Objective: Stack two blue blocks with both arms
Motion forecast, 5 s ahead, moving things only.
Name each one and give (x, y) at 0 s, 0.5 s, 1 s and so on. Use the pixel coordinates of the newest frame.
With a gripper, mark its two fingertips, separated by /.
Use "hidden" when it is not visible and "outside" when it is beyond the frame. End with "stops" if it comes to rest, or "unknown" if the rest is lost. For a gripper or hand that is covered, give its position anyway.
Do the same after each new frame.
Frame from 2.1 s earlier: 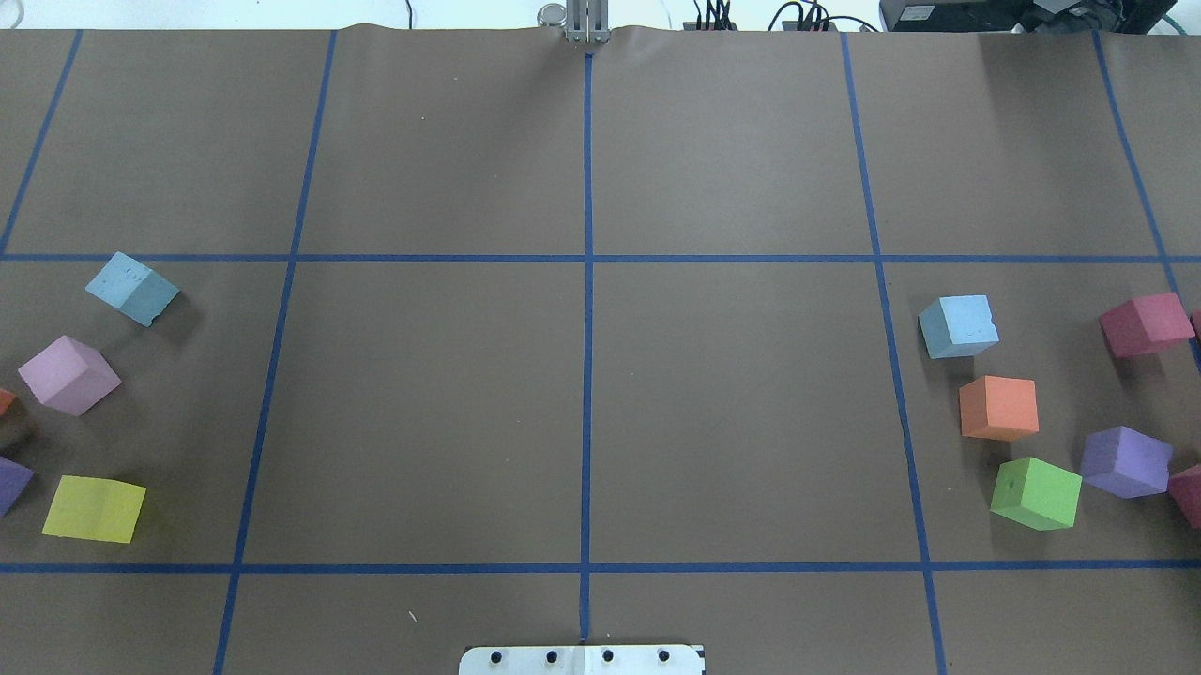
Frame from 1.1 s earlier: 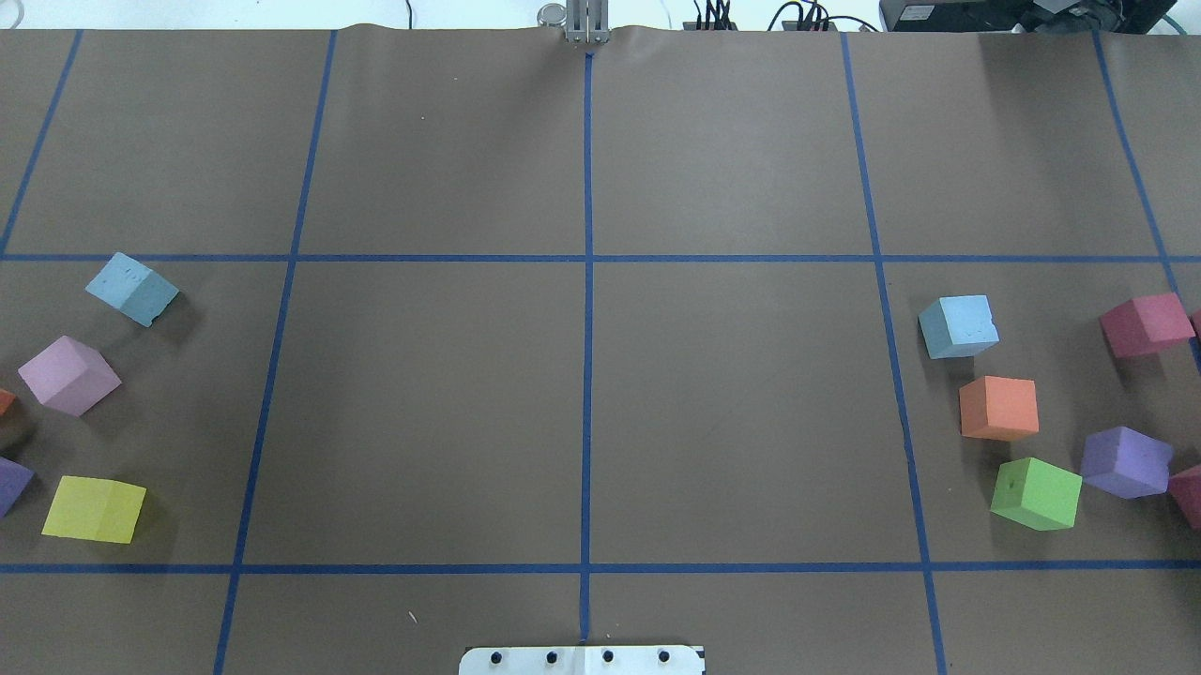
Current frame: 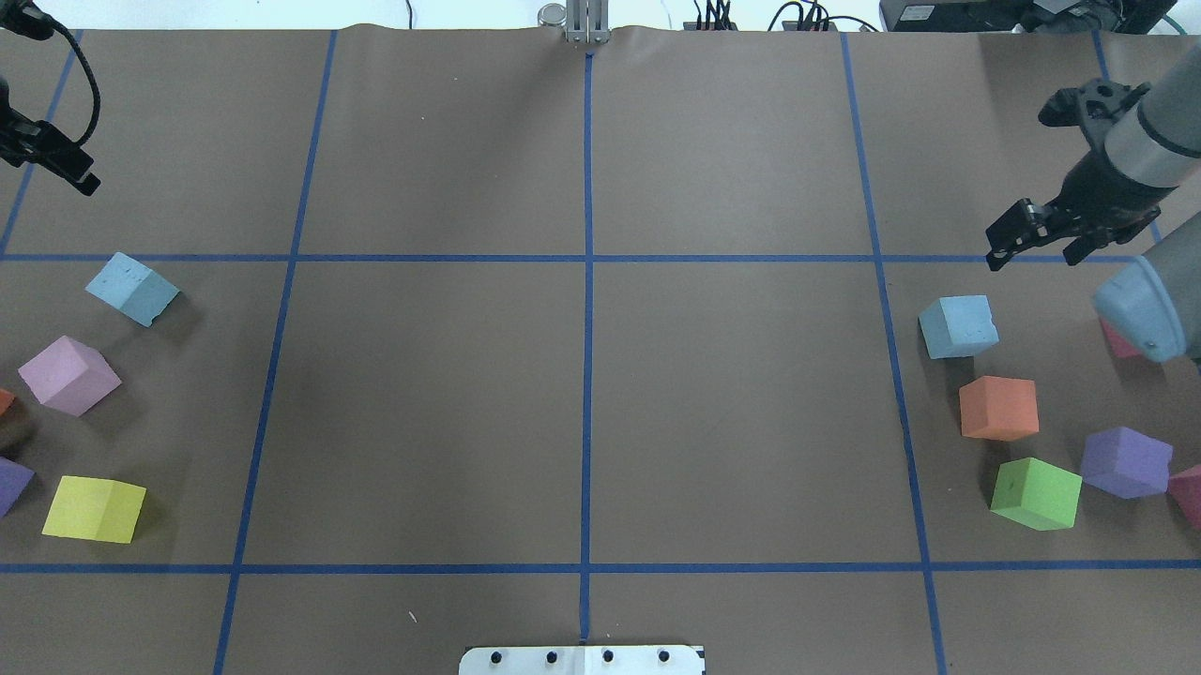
light blue block: (959, 326) (959, 326) (959, 326) (959, 326) (959, 326) (959, 326) (959, 326) (956, 326) (952, 324) (928, 306) (833, 286)
robot's left gripper: (23, 160)/(88, 187) (42, 165)/(101, 193) (44, 193)/(102, 220) (61, 219)/(118, 244) (62, 224)/(120, 249) (63, 224)/(121, 248) (63, 223)/(121, 248) (63, 225)/(121, 249) (63, 225)/(121, 249) (59, 228)/(116, 253) (69, 241)/(127, 263)
robot's right gripper: (997, 265)/(1068, 259) (944, 266)/(1017, 262) (942, 280)/(1015, 275) (934, 294)/(1004, 291) (925, 304)/(995, 299) (929, 316)/(996, 311) (928, 327)/(989, 321) (928, 331)/(983, 325) (928, 329)/(968, 324) (911, 306)/(951, 301) (811, 286)/(855, 283)

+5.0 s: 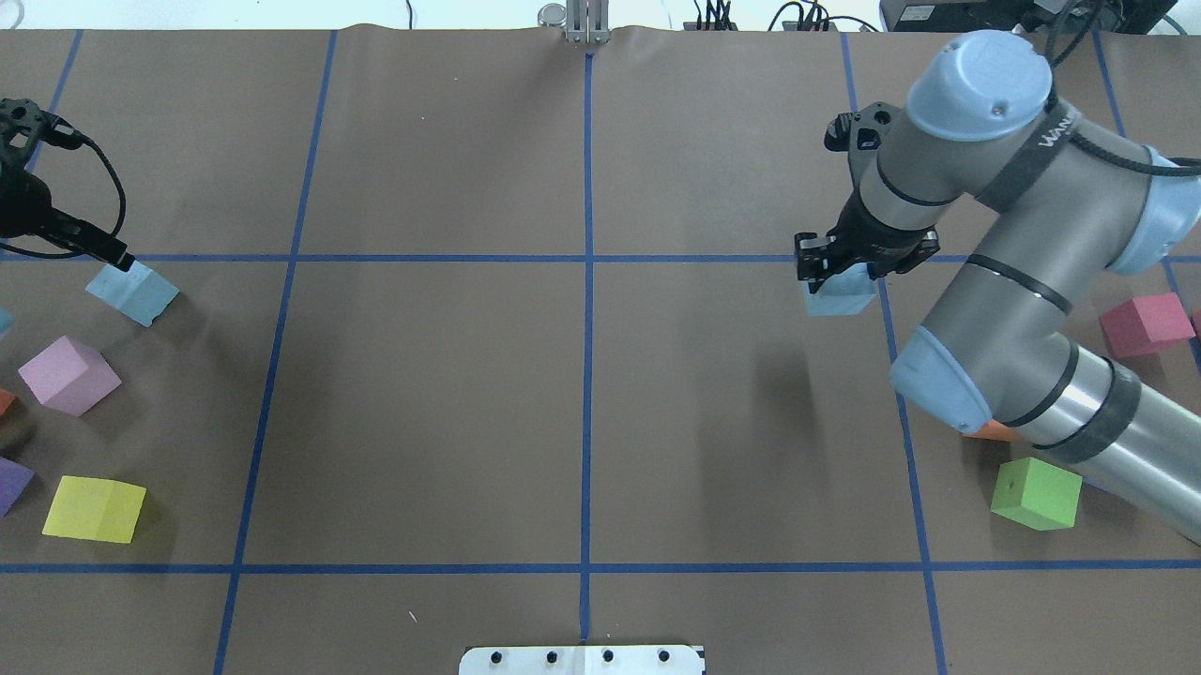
light blue block: (839, 285) (722, 309) (672, 328) (662, 339) (652, 347) (628, 357) (606, 364) (584, 372) (574, 375) stops
light blue block: (131, 289) (131, 289) (135, 294) (145, 301) (147, 302) (154, 297) (173, 282) (192, 268) (252, 261) (347, 262) (445, 276)
robot's left gripper: (68, 240)/(126, 262) (87, 257)/(145, 280) (113, 275)/(168, 294) (122, 281)/(176, 300) (124, 288)/(173, 304) (139, 289)/(174, 299) (158, 277)/(191, 283) (173, 263)/(208, 266) (206, 235)/(243, 235) (313, 236)/(353, 234) (423, 271)/(464, 268)
robot's right gripper: (817, 285)/(861, 282) (698, 307)/(742, 308) (646, 328)/(690, 330) (642, 336)/(685, 338) (639, 342)/(683, 344) (601, 353)/(643, 356) (574, 363)/(615, 365) (559, 365)/(614, 368) (554, 342)/(626, 347) (627, 280)/(701, 289) (721, 224)/(795, 228)

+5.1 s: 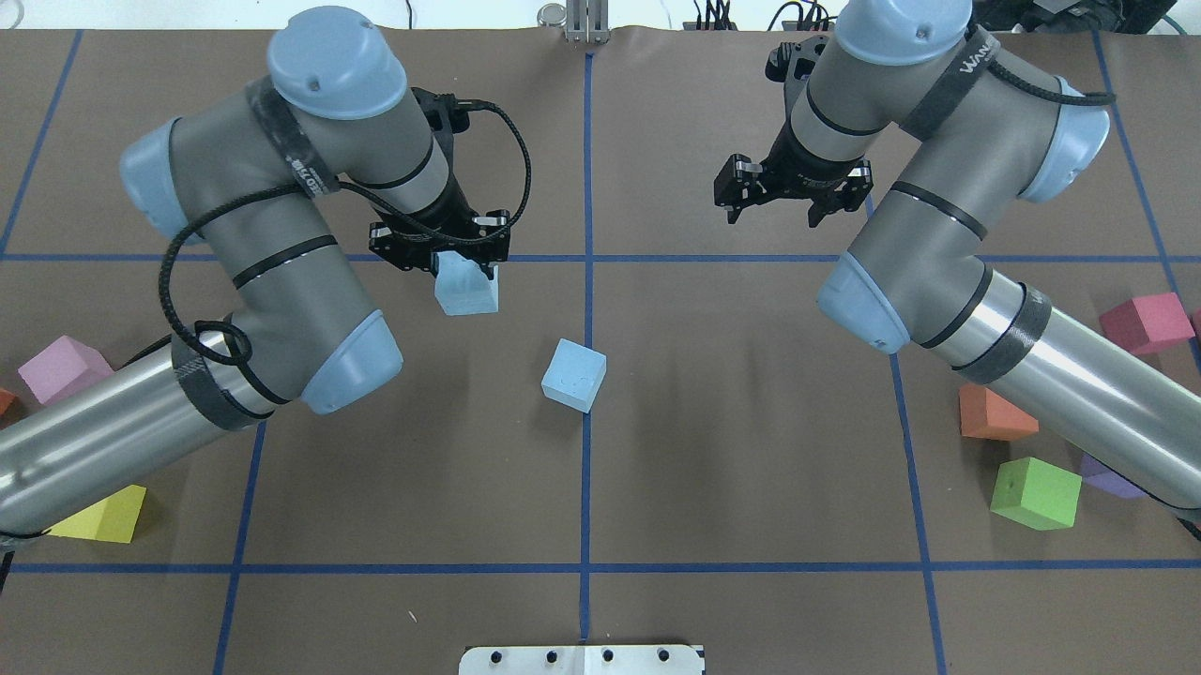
light blue block: (467, 281) (519, 304) (551, 327) (566, 343) (570, 351) stops
robot's left gripper: (442, 274)/(484, 271) (500, 293)/(542, 291) (536, 318)/(578, 317) (546, 335)/(590, 334) (549, 346)/(594, 344) (532, 341)/(607, 339) (527, 317)/(603, 315) (434, 209)/(510, 217) (236, 118)/(306, 140) outside/(57, 105) outside
robot's right gripper: (732, 218)/(805, 221) (744, 210)/(818, 212) (744, 209)/(818, 211) (743, 210)/(817, 211) (741, 212)/(815, 214) (740, 215)/(813, 216) (744, 207)/(818, 208) (870, 176)/(946, 170) (1080, 165)/(1159, 154) (1199, 165)/outside outside

